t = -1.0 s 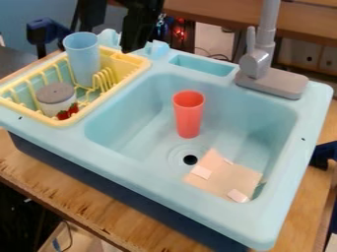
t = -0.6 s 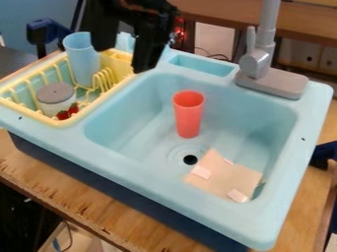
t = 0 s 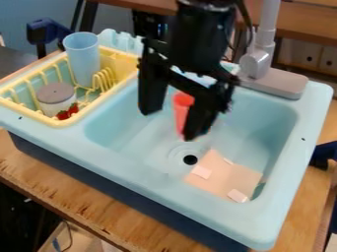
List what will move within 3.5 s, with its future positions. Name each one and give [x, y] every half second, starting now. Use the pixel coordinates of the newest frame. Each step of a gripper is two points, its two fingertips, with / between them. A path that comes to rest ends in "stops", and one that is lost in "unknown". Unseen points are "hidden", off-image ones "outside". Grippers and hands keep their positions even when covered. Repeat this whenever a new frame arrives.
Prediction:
beige square pad with white tape: [223, 178] [223, 178] [223, 178] [223, 178] [223, 178] [223, 178] [227, 175] [230, 168]
black robot gripper: [147, 114]/[190, 139] [168, 139]/[215, 166] [175, 153]/[221, 179] [180, 163]/[225, 188] [184, 172]/[229, 194] [188, 180]/[233, 201] [200, 169]/[244, 186] [219, 134]/[262, 148]

